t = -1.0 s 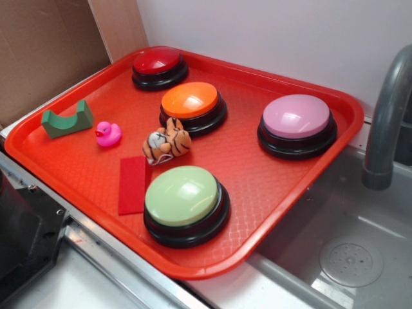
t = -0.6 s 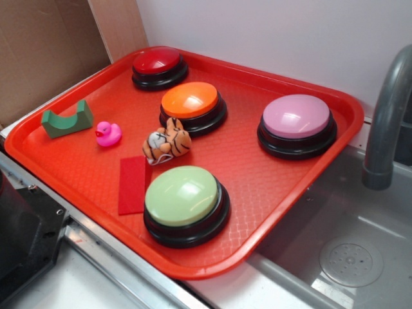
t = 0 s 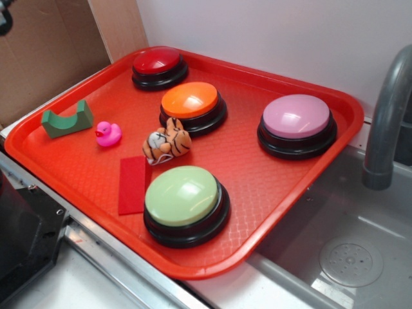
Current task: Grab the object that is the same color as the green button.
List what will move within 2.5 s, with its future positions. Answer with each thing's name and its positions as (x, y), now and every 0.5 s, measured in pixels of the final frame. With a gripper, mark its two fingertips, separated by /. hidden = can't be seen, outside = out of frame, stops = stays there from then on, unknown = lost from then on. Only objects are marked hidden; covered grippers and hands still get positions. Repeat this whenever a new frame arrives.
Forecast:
green arch block: (68, 121) (68, 121) (68, 121) (68, 121) (60, 108) (39, 77)
pink rubber duck: (109, 134) (109, 134) (109, 134) (110, 132) (115, 127) (115, 128)
robot's right gripper: outside/(5, 29) (34, 46)/(37, 73) (65, 95)/(62, 121) (86, 117)/(84, 141) (90, 115)/(91, 133) (60, 74)/(73, 93)

